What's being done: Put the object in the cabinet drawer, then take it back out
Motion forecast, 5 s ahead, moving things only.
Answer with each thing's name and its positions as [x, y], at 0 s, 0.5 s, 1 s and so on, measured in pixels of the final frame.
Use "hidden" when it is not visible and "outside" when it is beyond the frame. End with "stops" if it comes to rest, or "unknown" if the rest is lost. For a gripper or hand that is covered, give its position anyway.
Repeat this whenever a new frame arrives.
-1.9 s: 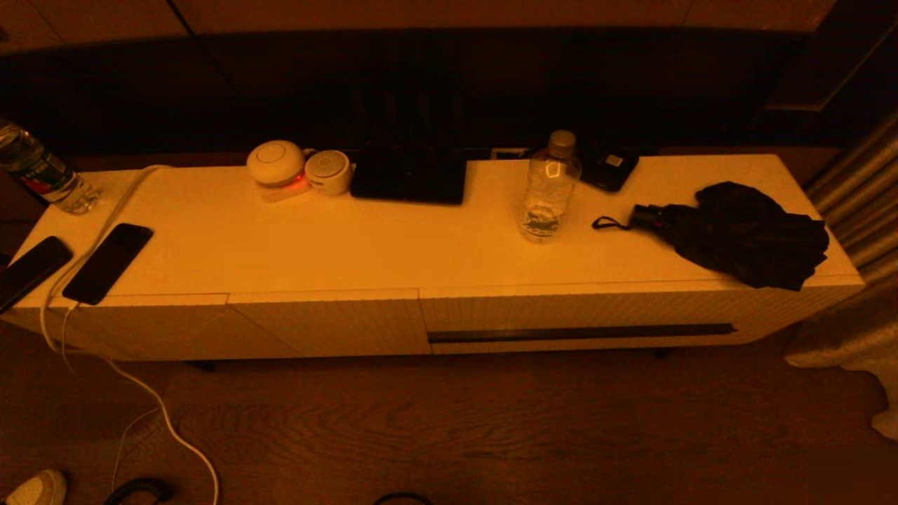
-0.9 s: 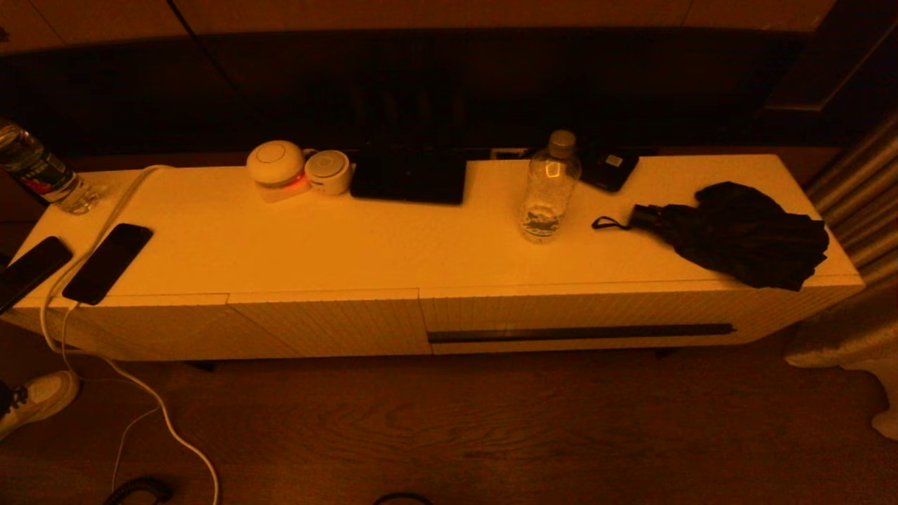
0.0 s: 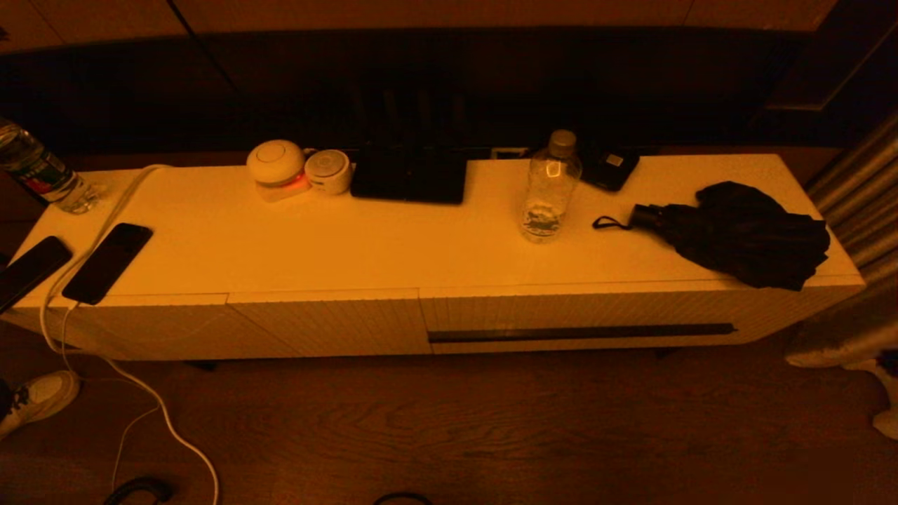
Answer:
robot's right gripper: outside [808, 399] [690, 389] [650, 394] [647, 411] [645, 412] [636, 403] [634, 390] [630, 383] [624, 375] [620, 374]

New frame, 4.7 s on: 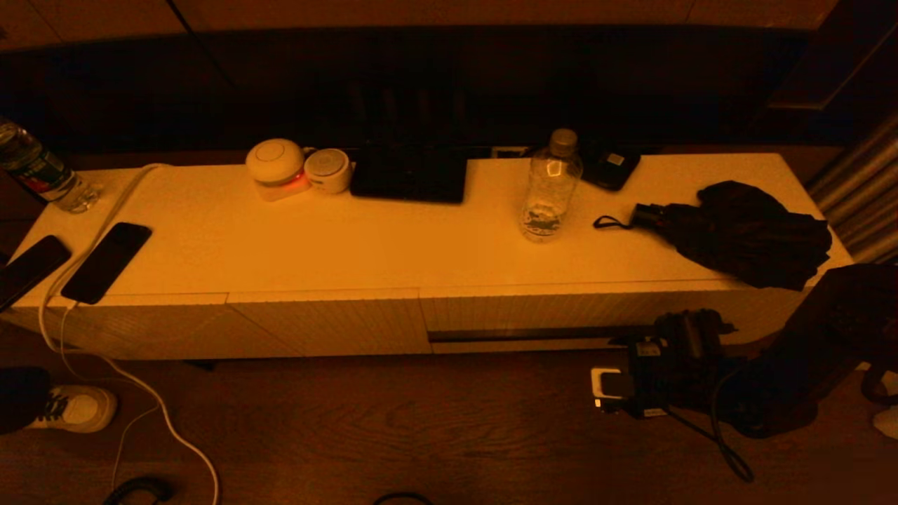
white cabinet drawer: [589, 281] [589, 281] [589, 281] [589, 281] [589, 281] [590, 282] [594, 295] [600, 315] [602, 323] stops
robot's right gripper: [623, 374] [616, 370] [613, 364] [606, 353] [605, 354] [610, 369] [618, 399] [628, 431] [649, 425] [696, 406] [689, 374]

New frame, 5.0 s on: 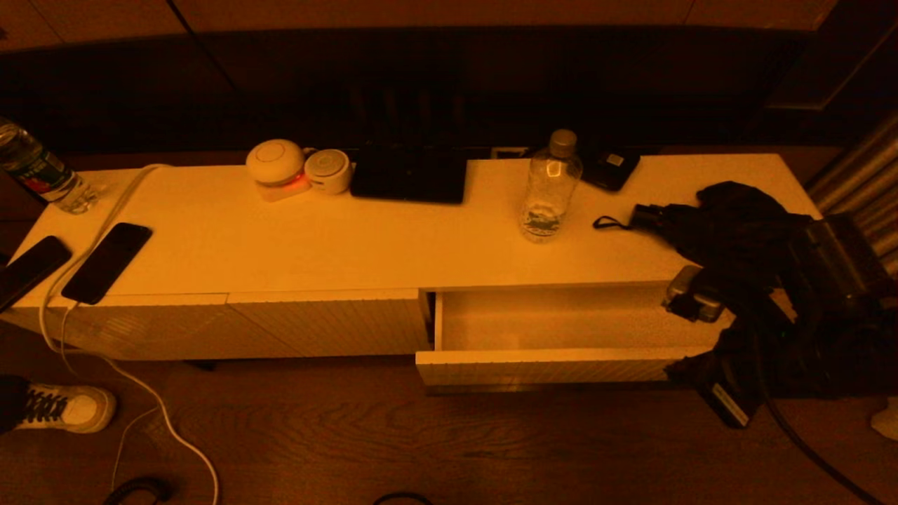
white cabinet drawer: [602, 323] [602, 323] [602, 323] [602, 323] [603, 325] [606, 336] [611, 352] [617, 371] stops
robot's right gripper: [689, 374] [638, 333] [618, 316] [625, 312] [630, 340] [637, 373] [654, 405] [672, 436] [669, 426] [682, 314] [745, 283]

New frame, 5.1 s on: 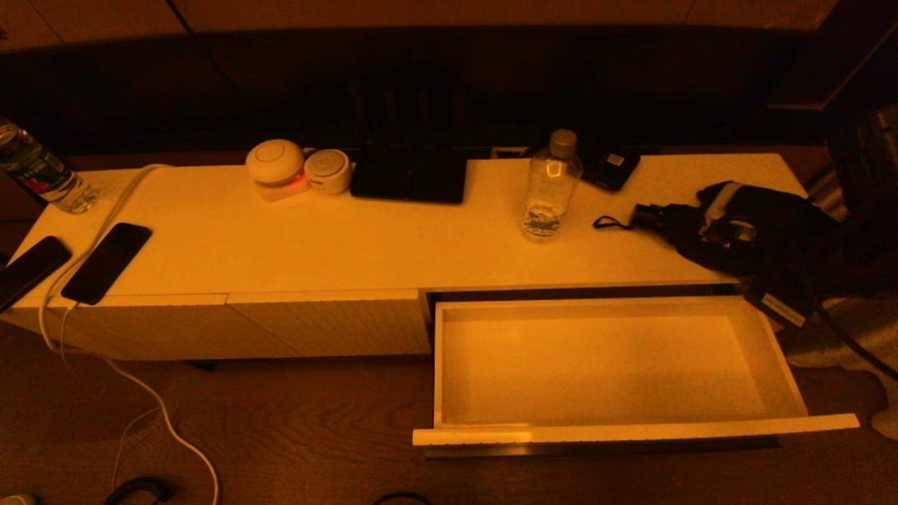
robot's right gripper: [755, 276] [764, 243] [734, 247] [718, 238] [700, 231] [687, 220] [681, 208] [686, 215] stops

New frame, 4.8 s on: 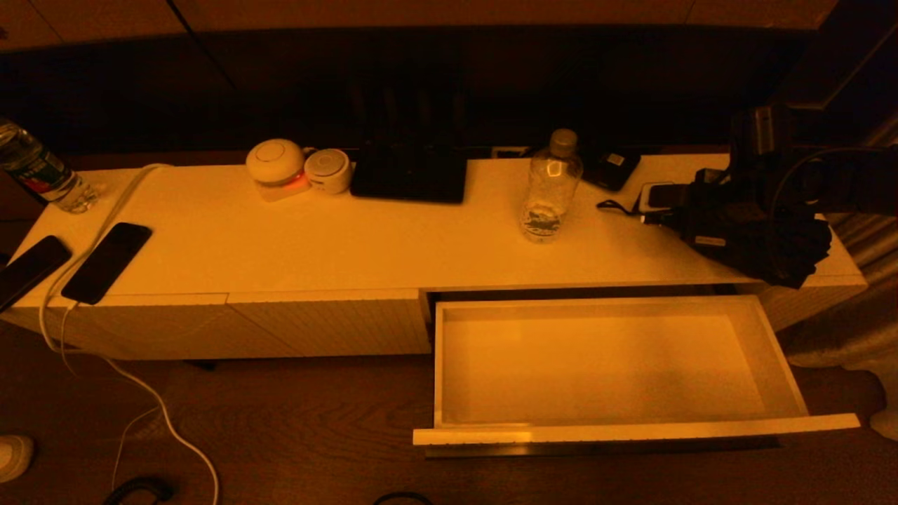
black folded umbrella: [742, 234] [750, 237] [756, 261] [743, 295] [744, 319] [747, 343] [754, 341] [756, 338] [736, 354] [726, 365] [709, 370]
robot's right gripper: [691, 216] [700, 215] [724, 236] [751, 276] [774, 297] [774, 313] [771, 308] [775, 317] [749, 338] [745, 356] [737, 357]

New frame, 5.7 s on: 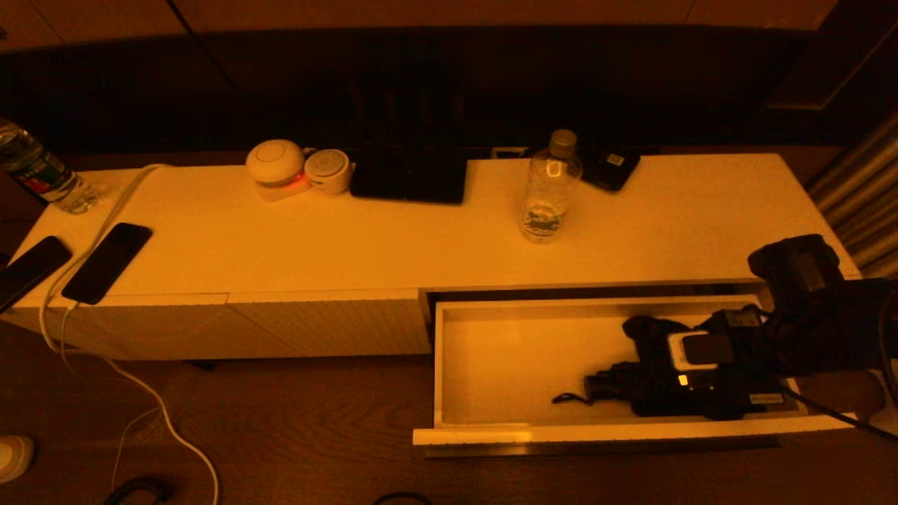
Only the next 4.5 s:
robot's right gripper: [712, 364] [712, 336] [739, 299] [718, 233] [646, 195] [599, 187] [574, 186] [558, 185] [544, 174] [551, 167]

